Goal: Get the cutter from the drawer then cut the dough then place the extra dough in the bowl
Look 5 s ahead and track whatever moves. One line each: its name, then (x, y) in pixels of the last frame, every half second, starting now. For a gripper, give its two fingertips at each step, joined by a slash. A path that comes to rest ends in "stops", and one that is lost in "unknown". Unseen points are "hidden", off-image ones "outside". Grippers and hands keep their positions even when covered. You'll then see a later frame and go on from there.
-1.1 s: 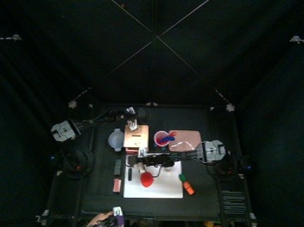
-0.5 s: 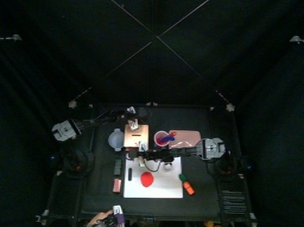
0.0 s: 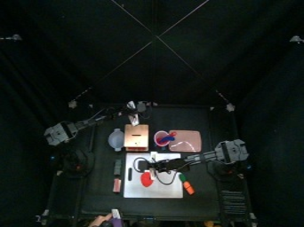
small round dough cutter: hidden (168, 166) (168, 166) (168, 166) hidden hidden hidden hidden (147, 178) stops
left gripper: (142, 122)/(141, 120) (142, 142)/(143, 140) (136, 151)/(135, 149) (135, 152)/(134, 150) (133, 151)/(132, 150) (131, 151)/(130, 150) (130, 151)/(130, 150) (131, 153)/(130, 152) (134, 165)/(133, 160) (141, 177)/(141, 168) (144, 183)/(144, 174)
right gripper: (147, 163)/(147, 170) (166, 162)/(166, 171) (168, 164)/(168, 170) (167, 164)/(167, 168) (158, 170)/(158, 173) (149, 175)/(149, 178) (147, 176)/(147, 180) (147, 176)/(147, 180) (147, 172)/(149, 181) (150, 171)/(152, 179) (150, 174)/(151, 182)

